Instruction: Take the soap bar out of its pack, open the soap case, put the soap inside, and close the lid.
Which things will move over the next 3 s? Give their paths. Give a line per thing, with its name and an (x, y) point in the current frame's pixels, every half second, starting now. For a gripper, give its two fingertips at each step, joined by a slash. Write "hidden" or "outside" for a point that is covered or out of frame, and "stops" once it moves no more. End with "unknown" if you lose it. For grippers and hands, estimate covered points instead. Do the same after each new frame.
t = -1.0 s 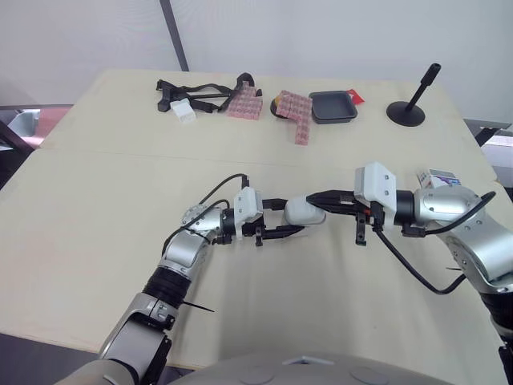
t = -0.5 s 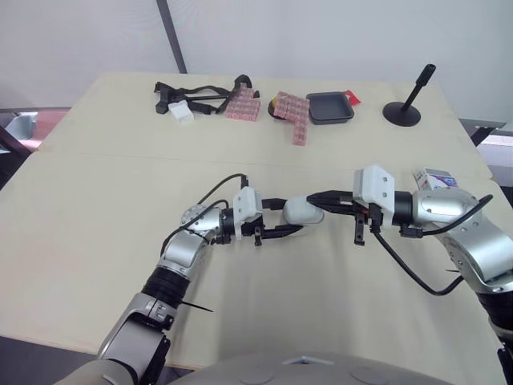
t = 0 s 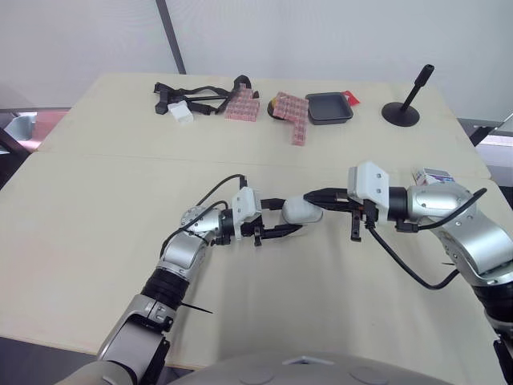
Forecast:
white soap case with red strap: (302, 210) (298, 213) (290, 220) (281, 231) (278, 235) (274, 234) (271, 236)
left gripper: (303, 226)/(300, 203) (299, 222)/(296, 204) (293, 221)/(289, 211) (286, 226)/(281, 222) (285, 230)/(280, 227) (271, 230)/(264, 217) (247, 226)/(237, 201)
right gripper: (303, 196)/(305, 199) (321, 195)/(319, 204) (333, 197)/(327, 220) (334, 202)/(326, 240) (332, 203)/(324, 241) (331, 202)/(323, 239) (333, 201)/(323, 236)

